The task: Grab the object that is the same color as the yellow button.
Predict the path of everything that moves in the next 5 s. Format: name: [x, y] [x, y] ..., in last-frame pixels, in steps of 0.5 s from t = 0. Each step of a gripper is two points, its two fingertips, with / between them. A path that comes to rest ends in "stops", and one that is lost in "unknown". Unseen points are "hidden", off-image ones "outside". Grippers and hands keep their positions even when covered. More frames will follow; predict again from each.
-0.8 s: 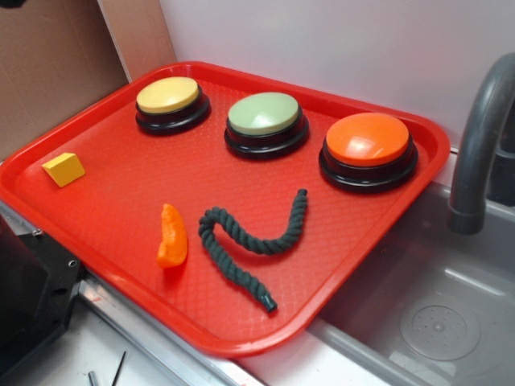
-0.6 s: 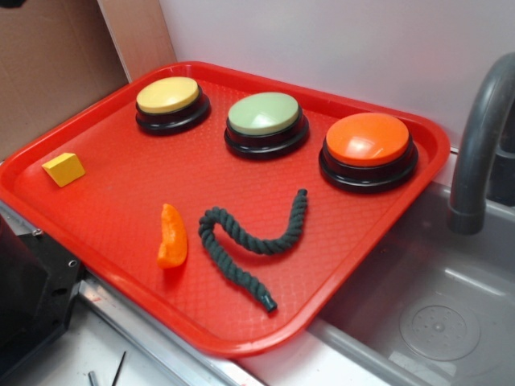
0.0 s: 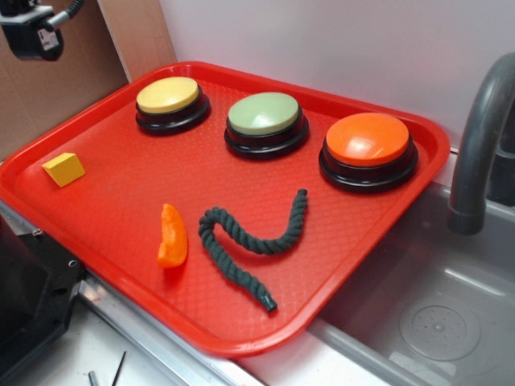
yellow wedge block: [64, 170] [64, 170] [64, 170] [63, 170] [63, 171] [72, 168] [82, 167] [85, 166] [85, 166] [86, 167] [89, 170]
robot's right gripper: outside/[49, 65] [7, 101]/[63, 82] [22, 162]/[73, 131] [52, 167]/[103, 137] [44, 183]/[97, 158] [53, 185]/[105, 158] [66, 150]/[121, 127] [40, 168]/[89, 133] [53, 171]/[94, 137] [71, 191]/[109, 160] [83, 188]/[114, 164]

